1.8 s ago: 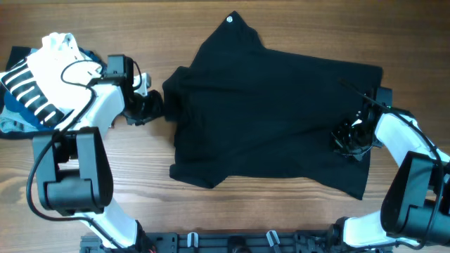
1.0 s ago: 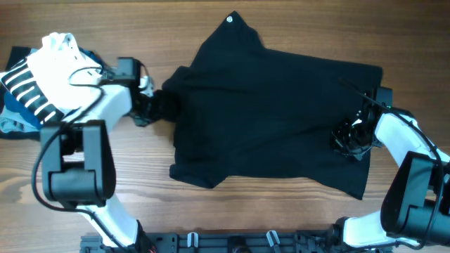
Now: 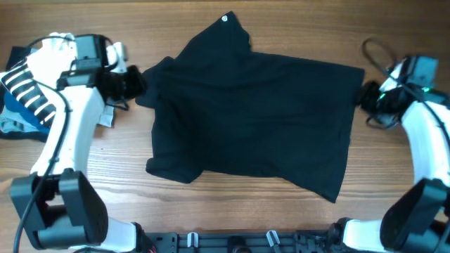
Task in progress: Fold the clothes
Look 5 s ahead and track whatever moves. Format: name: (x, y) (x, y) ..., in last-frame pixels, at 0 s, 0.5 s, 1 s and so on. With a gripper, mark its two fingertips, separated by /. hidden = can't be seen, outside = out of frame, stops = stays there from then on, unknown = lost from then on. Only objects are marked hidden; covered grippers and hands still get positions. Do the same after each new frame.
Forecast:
black t-shirt: (250, 115) (250, 115) (250, 115) (250, 115) (250, 115) (250, 115) (250, 115) (250, 115) (253, 113) (262, 107) (260, 107)
robot's left gripper: (142, 88)/(148, 86) (174, 109)/(181, 108) (173, 113)/(181, 112) (173, 114)/(181, 112) (173, 113)/(181, 112) (173, 113)/(181, 111) (173, 114)/(181, 113) (173, 114)/(181, 113) (173, 114)/(181, 113) (172, 110)/(183, 108) (169, 93)/(182, 91)
robot's right gripper: (354, 94)/(366, 104) (366, 67)/(379, 77) (358, 71)/(370, 81) (360, 66)/(360, 66) (383, 57)/(391, 67) (349, 62)/(361, 70) (352, 66)/(366, 74) (357, 64)/(370, 73) (350, 67)/(350, 68) (393, 34)/(399, 39) (382, 43)/(396, 59)

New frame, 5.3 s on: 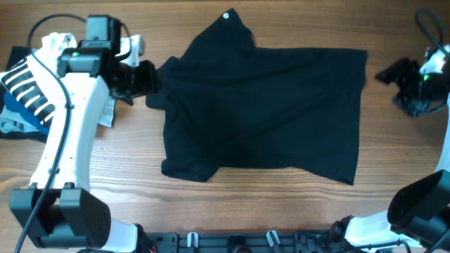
black t-shirt: (260, 108) (260, 108) (260, 108) (260, 108) (260, 108) (266, 108) (270, 108) (269, 108) (269, 108) (270, 102) (270, 92)
robot's left gripper: (147, 89)/(162, 85) (120, 96)/(137, 89) (119, 95)/(137, 87) (119, 98)/(137, 90) (119, 97)/(137, 90) (119, 99)/(138, 91) (150, 135)/(165, 128) (185, 173)/(206, 167) (199, 184)/(199, 184) (190, 164)/(191, 164) (184, 109)/(184, 109)
robot's right gripper: (376, 78)/(392, 98) (327, 153)/(347, 175) (334, 178)/(335, 179) (348, 153)/(363, 172) (326, 166)/(339, 185) (353, 171)/(353, 172) (369, 162)/(369, 162) (365, 158)/(365, 159) (365, 157)/(365, 158) (362, 164)/(363, 164) (363, 130)/(363, 131)

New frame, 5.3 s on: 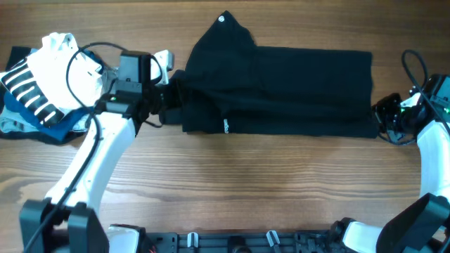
black t-shirt: (271, 86) (271, 87) (272, 88) (265, 90) (253, 95) (250, 96) (250, 96) (256, 105) (257, 110) stops
robot's left gripper: (189, 90)/(189, 90) (176, 96)/(194, 93) (177, 116)/(195, 116) (174, 125)/(174, 125) (152, 113)/(152, 113) (151, 115)/(151, 115) (150, 116)/(151, 116) (150, 120)/(150, 120) (143, 131)/(156, 129) (174, 112)/(186, 110) (199, 132)/(211, 132)
robot's right gripper: (369, 113)/(369, 113) (365, 100)/(375, 121) (357, 127)/(371, 149) (352, 130)/(368, 150) (328, 139)/(344, 154) (338, 158)/(340, 161) (331, 144)/(337, 151) (346, 163)/(346, 163) (352, 150)/(370, 169) (350, 129)/(367, 148) (349, 128)/(367, 148)

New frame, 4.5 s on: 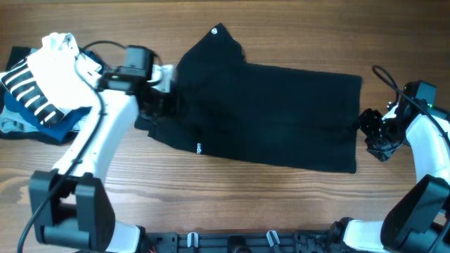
robot's left gripper: (174, 112)/(186, 110) (199, 132)/(211, 132) (206, 125)/(206, 125) (221, 106)/(221, 106) (233, 107)/(245, 111) (196, 107)/(203, 107) (185, 105)/(195, 105) (193, 92)/(194, 92) (189, 76)/(202, 76) (154, 111)/(169, 108) (157, 124)/(165, 124)
robot's right gripper: (350, 129)/(367, 148) (349, 128)/(367, 148) (349, 127)/(367, 147) (350, 127)/(367, 146) (350, 127)/(367, 146) (350, 127)/(367, 146) (349, 127)/(367, 147) (349, 127)/(367, 147) (350, 127)/(367, 146) (345, 134)/(364, 154) (341, 137)/(360, 156)

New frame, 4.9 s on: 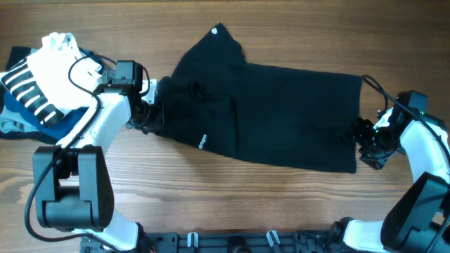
black t-shirt: (255, 110) (256, 110) (244, 112) (244, 112) (243, 112) (243, 112) (243, 112) (246, 110) (247, 110) (249, 111) (250, 112)
robot's left gripper: (156, 123)/(165, 122) (165, 120)/(171, 121) (146, 120)/(146, 120) (144, 119)/(149, 118) (147, 124)/(148, 124) (142, 128)/(154, 126) (148, 127)/(148, 127) (147, 129)/(147, 129) (146, 123)/(146, 123) (142, 131)/(154, 129) (150, 146)/(150, 146)
robot's right gripper: (341, 137)/(360, 157) (341, 136)/(360, 156) (341, 137)/(359, 156) (331, 146)/(341, 155) (351, 137)/(351, 137) (340, 143)/(353, 157) (339, 157)/(339, 157) (355, 148)/(355, 149) (358, 155)/(359, 155) (360, 156)/(361, 156) (364, 163)/(364, 163)

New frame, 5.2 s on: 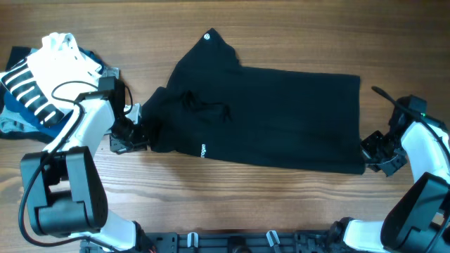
black t-shirt: (252, 115) (252, 115) (251, 116) (251, 116) (251, 116) (252, 117) (254, 120) stops
robot's left gripper: (146, 150)/(146, 150) (131, 110)/(160, 102) (170, 53)/(193, 55) (186, 29)/(209, 33) (204, 39)/(218, 43) (205, 46)/(205, 46) (198, 60)/(198, 60) (190, 79)/(190, 79) (186, 77)/(186, 77) (186, 76)/(186, 76) (180, 67)/(180, 68)
robot's right gripper: (367, 164)/(368, 165) (369, 119)/(385, 134) (357, 91)/(372, 105) (355, 95)/(370, 109) (354, 95)/(369, 110) (370, 77)/(384, 88) (360, 70)/(373, 79) (350, 67)/(360, 74) (343, 74)/(348, 77) (341, 80)/(342, 80) (368, 76)/(368, 76)

